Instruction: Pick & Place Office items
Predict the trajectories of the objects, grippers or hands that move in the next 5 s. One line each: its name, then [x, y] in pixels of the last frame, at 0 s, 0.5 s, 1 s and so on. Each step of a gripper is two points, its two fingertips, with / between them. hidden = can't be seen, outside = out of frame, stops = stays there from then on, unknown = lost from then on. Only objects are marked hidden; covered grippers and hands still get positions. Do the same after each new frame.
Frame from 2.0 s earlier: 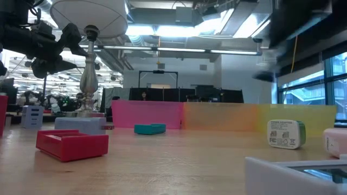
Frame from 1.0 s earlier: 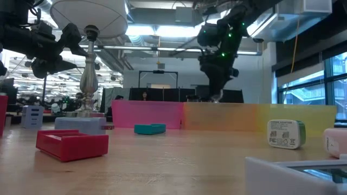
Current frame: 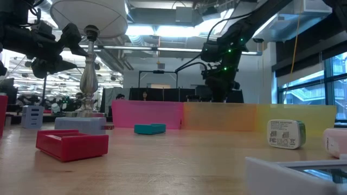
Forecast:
red-topped stamp: hidden hidden hidden hidden hidden hidden hidden hidden hidden [247, 80] [226, 103]
robot's right gripper: [215, 107]/[220, 107] [212, 96]/[221, 96] [232, 65]/[244, 66] [270, 43]/[276, 48] outside outside outside outside outside/[345, 50] [236, 63]/[239, 64] [222, 95]/[228, 95]

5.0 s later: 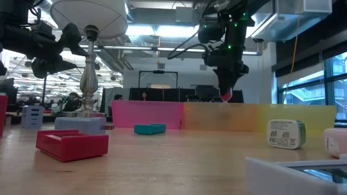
white and green power adapter: [286, 134] [286, 134] [286, 134] [286, 134] [286, 134] [286, 134] [286, 134] [284, 123] [271, 78] [263, 83] [258, 86]
robot's right gripper: [222, 95]/[228, 95] [223, 100]/[228, 99] [218, 94]/[226, 93] [231, 52]/[231, 58] [254, 45]/[232, 55] [329, 54]/[266, 63] [326, 131]/[261, 123] [304, 145]/[271, 142] [264, 62]/[249, 71] [250, 72]/[251, 76] [256, 104]/[262, 106]

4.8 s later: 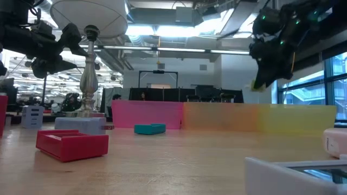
robot's right gripper: [255, 89]/[259, 92] [249, 120]/[256, 122] [247, 124]/[255, 126] [243, 97]/[255, 103] [265, 56]/[260, 73] [315, 31]/[273, 45] outside/[312, 22] outside/[309, 90] outside/[322, 107] outside/[333, 143] outside

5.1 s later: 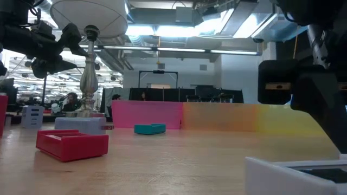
robot's left gripper: [77, 66]/[88, 56] [77, 66]/[88, 55] [77, 66]/[88, 55] [77, 66]/[88, 56] [77, 66]/[88, 55] [77, 66]/[88, 56] [77, 66]/[88, 56] [77, 66]/[88, 56] [77, 66]/[88, 55] [80, 66]/[90, 54] [104, 42]/[105, 22]
robot's right gripper: outside outside/[308, 123] [266, 77]/[257, 78] [271, 106]/[275, 106] [261, 123]/[271, 123] [252, 120]/[265, 122] [257, 99]/[268, 98] [227, 54]/[229, 61] [227, 43]/[229, 51] [245, 36]/[249, 43] [249, 36]/[254, 40]

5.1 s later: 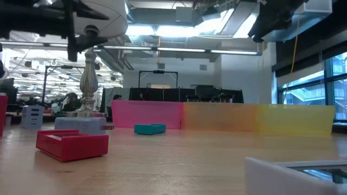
grey multi-port USB charger: [32, 117] [32, 117] [32, 117] [32, 117] [40, 117] [100, 72] hidden hidden hidden hidden [184, 1]
robot's left gripper: [109, 40]/[110, 20] [106, 50]/[121, 28] [22, 83]/[57, 83] [21, 98]/[53, 105] [27, 118]/[53, 122] [100, 91]/[109, 89] [162, 6]/outside outside outside [191, 1]/outside outside
robot's right gripper: [249, 36]/[254, 40] [249, 36]/[254, 41] [248, 42]/[252, 42] [247, 47]/[251, 47] [243, 44]/[248, 44] [242, 44]/[249, 46] outside/[213, 13] outside outside/[190, 5] outside/[191, 4] outside/[190, 4]

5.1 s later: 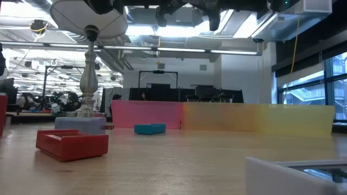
grey multi-port USB charger: [184, 1] [185, 1] [195, 6] [245, 60] [282, 101] hidden hidden hidden hidden hidden hidden
robot's left gripper: outside outside [191, 6]/outside [186, 39]/[194, 27] [187, 40]/[196, 27] [192, 37]/[199, 22] [189, 34]/[191, 12] [135, 60]/[135, 34] [104, 84]/[91, 76] [93, 122]/[75, 121] [96, 128]/[85, 131]
robot's right gripper: outside/[189, 4] outside outside/[195, 5] [242, 58]/[245, 63] [270, 105]/[275, 105] [264, 121]/[270, 120] [252, 107]/[263, 106] [249, 85]/[261, 86] [249, 82]/[261, 84] stops

